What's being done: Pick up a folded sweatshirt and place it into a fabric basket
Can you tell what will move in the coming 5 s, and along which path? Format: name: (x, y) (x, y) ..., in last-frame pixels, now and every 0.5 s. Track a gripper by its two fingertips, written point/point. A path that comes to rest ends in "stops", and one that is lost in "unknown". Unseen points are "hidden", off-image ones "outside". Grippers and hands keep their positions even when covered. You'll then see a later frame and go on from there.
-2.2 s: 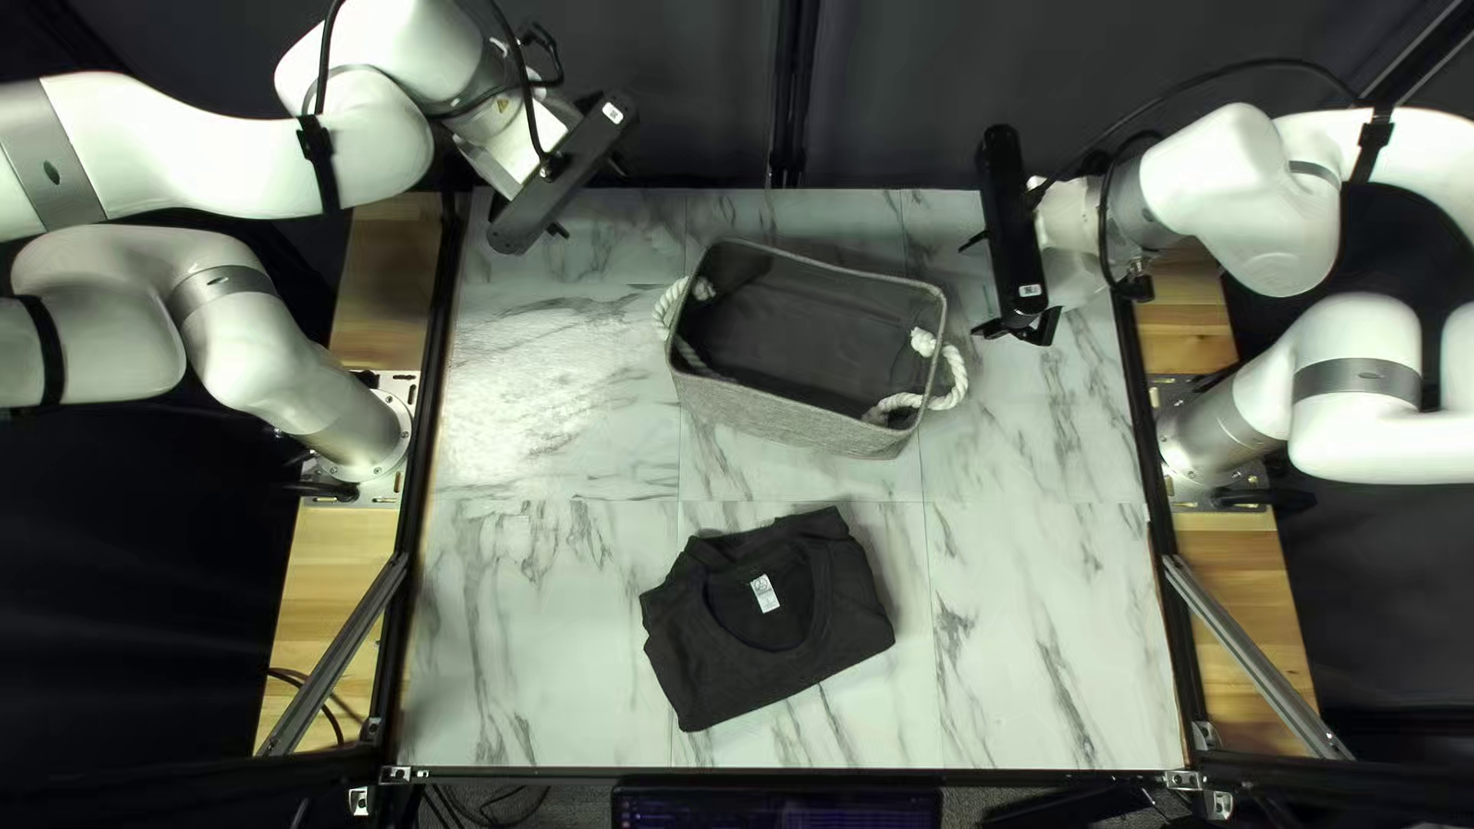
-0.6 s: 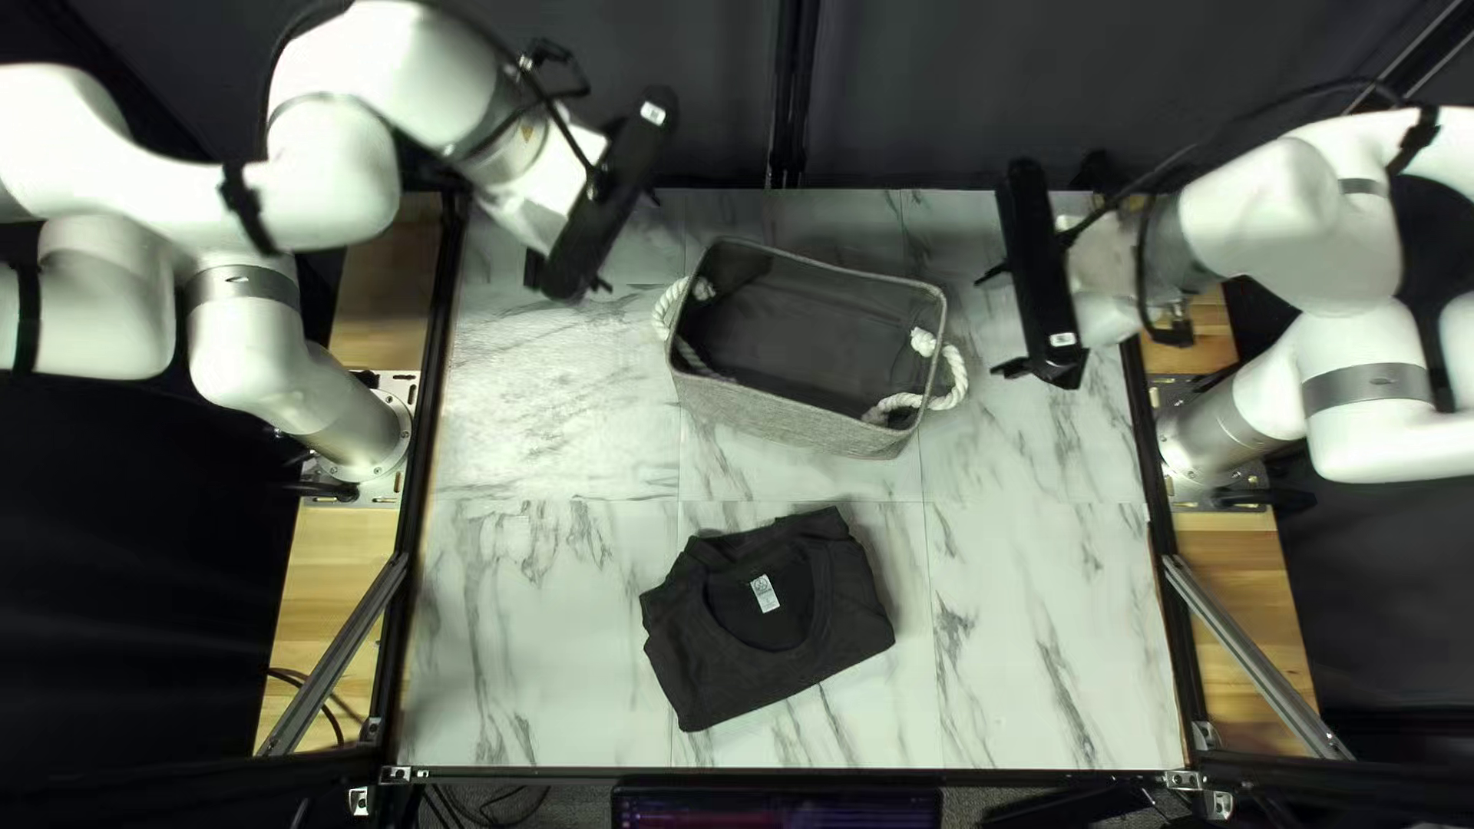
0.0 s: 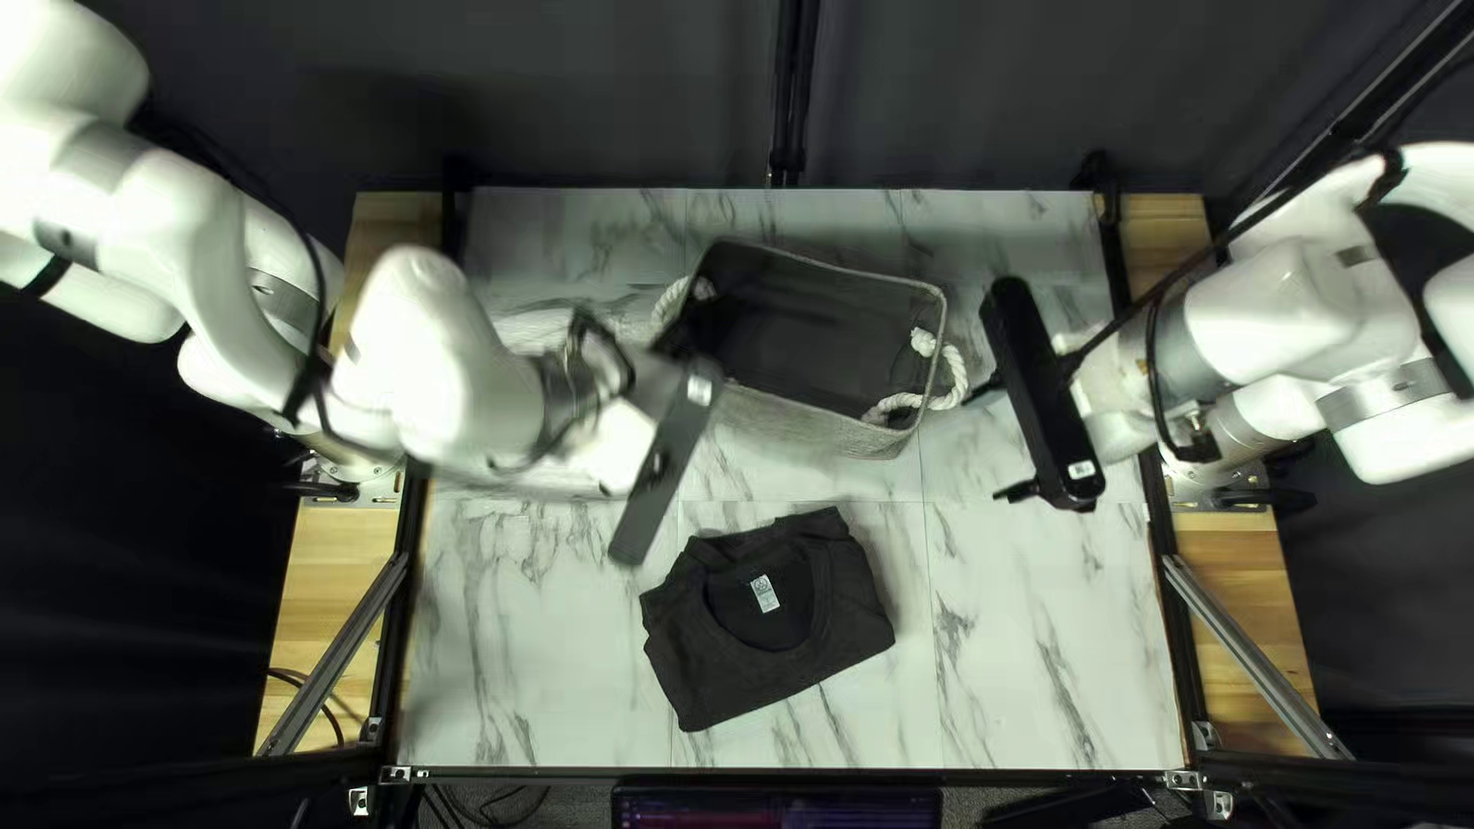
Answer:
left gripper: (721, 396)/(682, 491) (715, 445)/(670, 533) (713, 500)/(670, 585) (703, 553)/(679, 632) (689, 586)/(693, 657) (675, 618)/(707, 681) (661, 611)/(704, 675) (666, 600)/(701, 661) (685, 612)/(698, 636) (699, 626)/(706, 638) (697, 625)/(704, 634)
right gripper: (960, 403)/(993, 497) (963, 422)/(999, 510) (947, 472)/(986, 557) (917, 513)/(960, 592) (886, 524)/(933, 596) (856, 534)/(906, 600) (850, 533)/(900, 599) (842, 528)/(893, 593) (837, 524)/(888, 588) (833, 520)/(884, 581) (829, 515)/(879, 576)

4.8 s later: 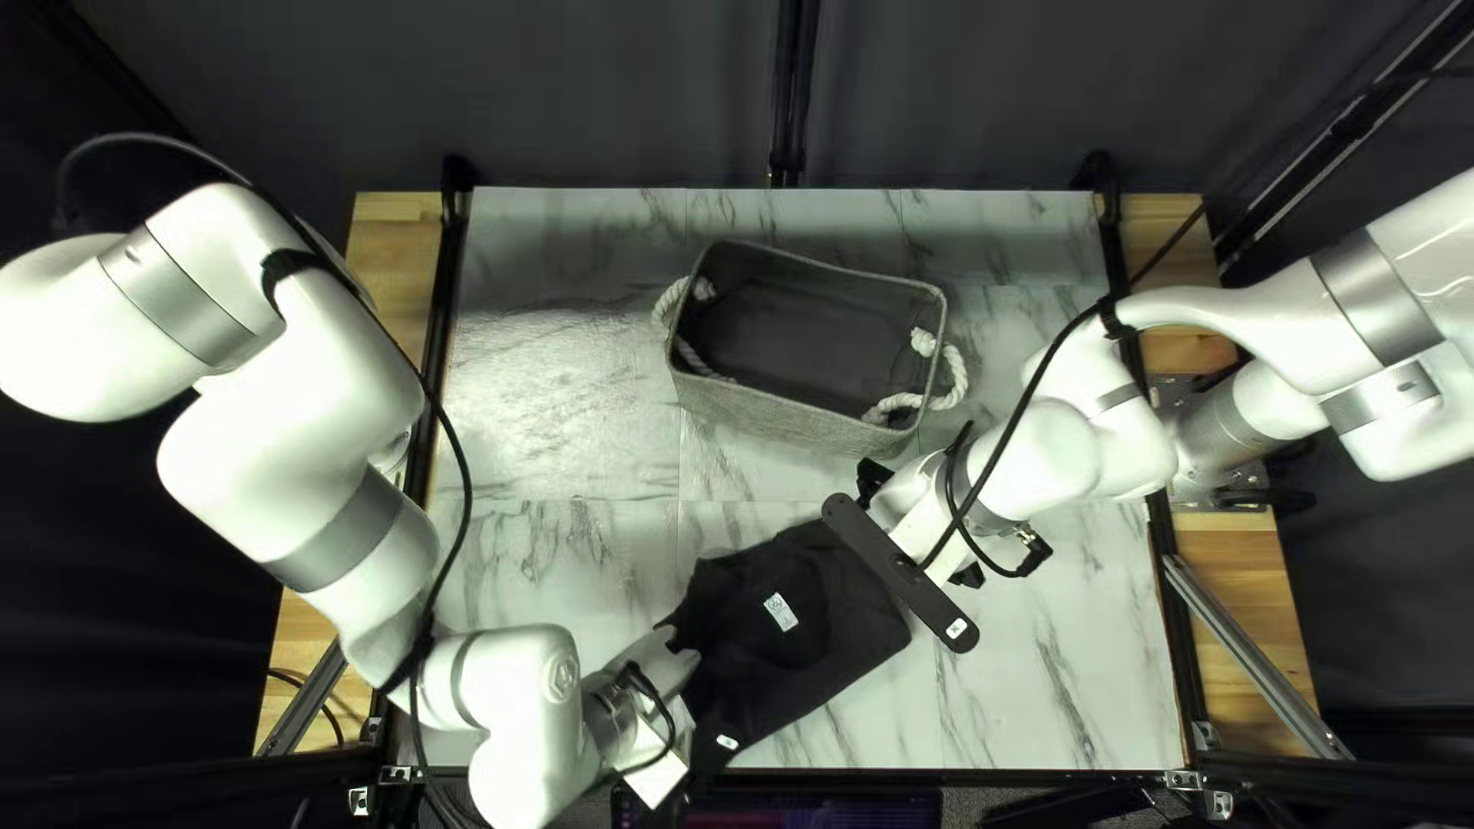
folded black sweatshirt: (783, 633) (770, 624) (758, 606) (756, 611) (755, 613) (755, 613) (755, 613) (755, 613) (755, 613) (759, 608) (763, 583)
left gripper: (705, 633)/(712, 642) (689, 616)/(696, 625) (672, 592)/(679, 601) (672, 600)/(679, 609) (672, 603)/(679, 613) (672, 602)/(679, 611) (671, 601)/(678, 610) (670, 601)/(677, 610) (670, 601)/(677, 610) (682, 587)/(687, 596) (694, 548)/(697, 559)
right gripper: (831, 518)/(882, 578) (827, 512)/(876, 574) (820, 509)/(861, 576) (818, 511)/(858, 576) (815, 511)/(857, 571) (804, 517)/(850, 569) (785, 522)/(831, 567) (768, 527)/(811, 563) (769, 529)/(787, 546) (777, 534)/(785, 543) (791, 513)/(801, 528)

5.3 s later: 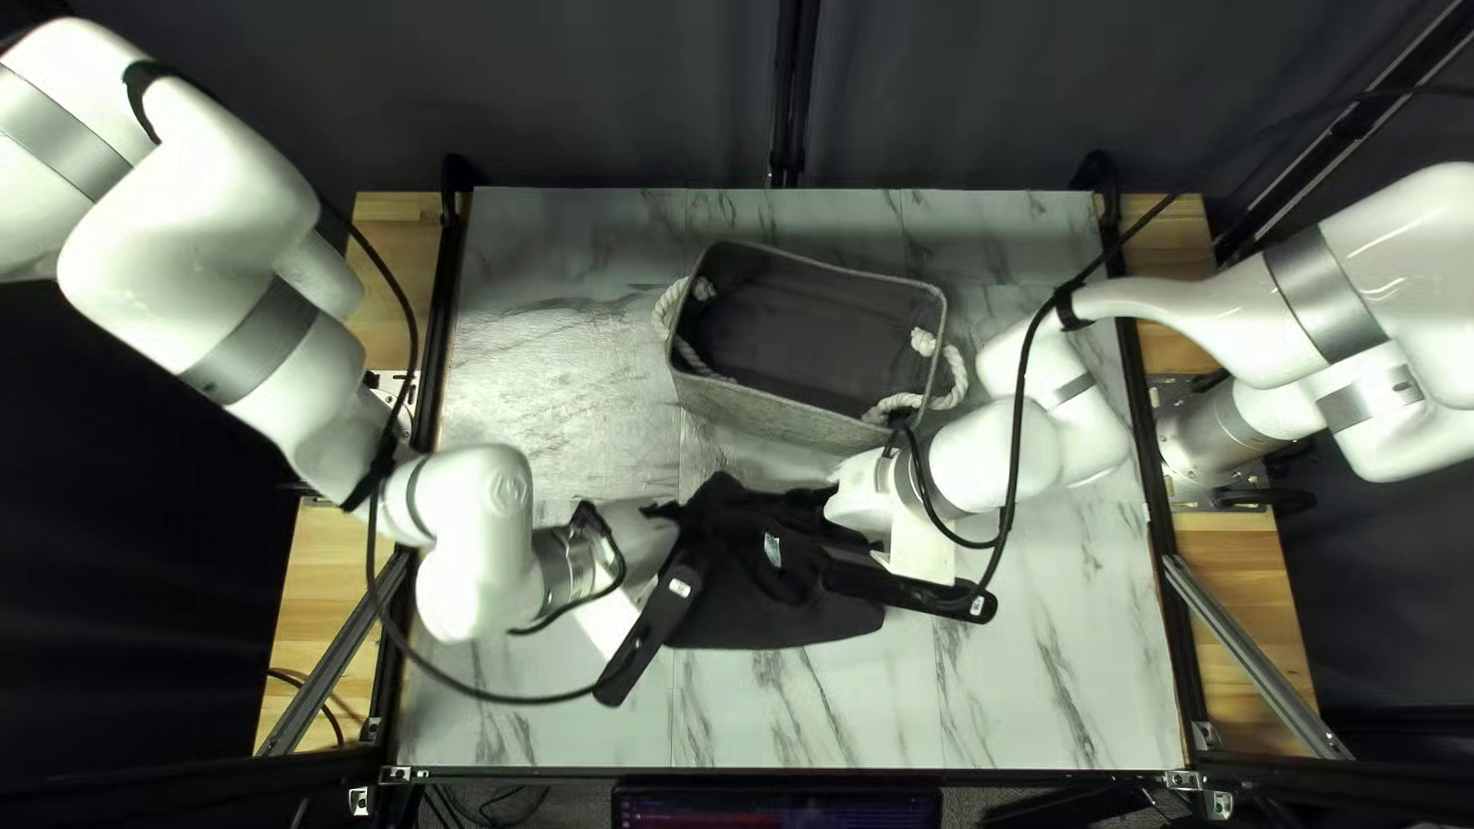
folded black sweatshirt: (765, 566) (759, 571) (753, 576) (748, 580) (745, 580) (744, 580) (744, 580) (751, 555) (766, 505) (780, 456) (791, 352)
left gripper: (700, 525)/(703, 537) (689, 532)/(692, 544) (679, 540)/(681, 551) (670, 546)/(672, 557) (667, 546)/(669, 557) (666, 546)/(668, 557) (667, 546)/(669, 557) (679, 510)/(680, 521) (699, 440)/(699, 452) (720, 371)/(718, 383) (719, 260)/(714, 272)
right gripper: (799, 500)/(811, 518) (814, 503)/(829, 533) (829, 506)/(847, 548) (835, 510)/(856, 560) (806, 515)/(828, 561) (788, 520)/(808, 557) (782, 527)/(793, 548) (795, 515)/(799, 527) (822, 483)/(825, 494) (849, 450)/(851, 462) (884, 328)/(886, 339)

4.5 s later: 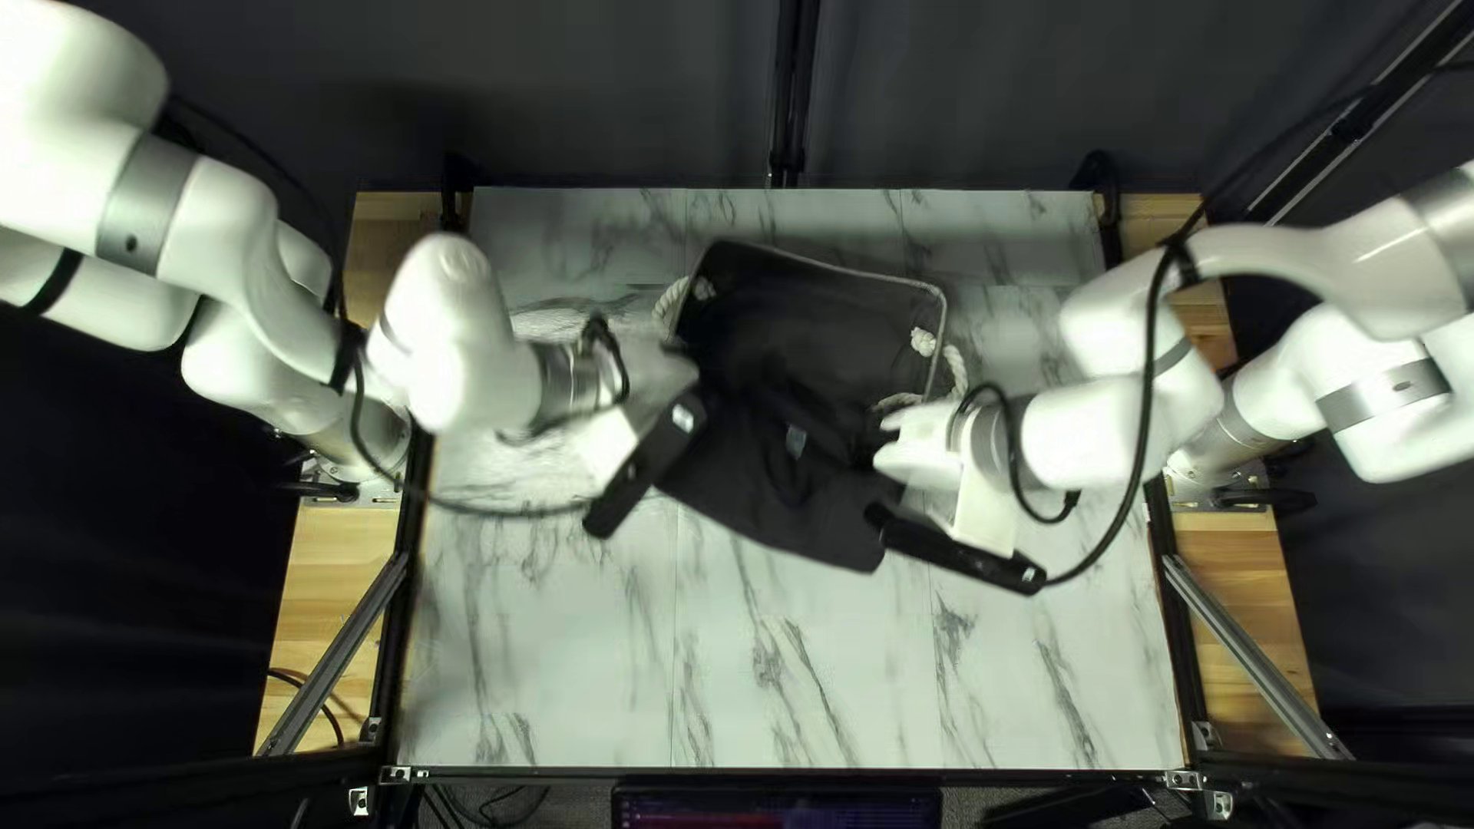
folded black sweatshirt: (781, 454) (792, 347) (796, 315) (799, 310) (799, 316) (798, 328) (797, 339) (797, 342) (797, 346) (801, 352) (805, 356)
left gripper: (721, 368)/(719, 380) (719, 256)/(714, 267) (728, 234)/(723, 246) (733, 235)/(729, 247) (735, 241)/(730, 252) (740, 249)/(725, 273) (744, 257)/(716, 296) (734, 249)/(699, 305) (707, 295)/(672, 372) (696, 359)/(649, 441) (678, 381)/(626, 462)
right gripper: (850, 449)/(852, 461) (885, 323)/(888, 334) (879, 283)/(882, 294) (879, 279)/(881, 291) (878, 286)/(880, 298) (873, 293)/(879, 308) (867, 299)/(879, 321) (860, 299)/(886, 342) (851, 301)/(892, 354) (848, 305)/(898, 364) (883, 295)/(932, 361)

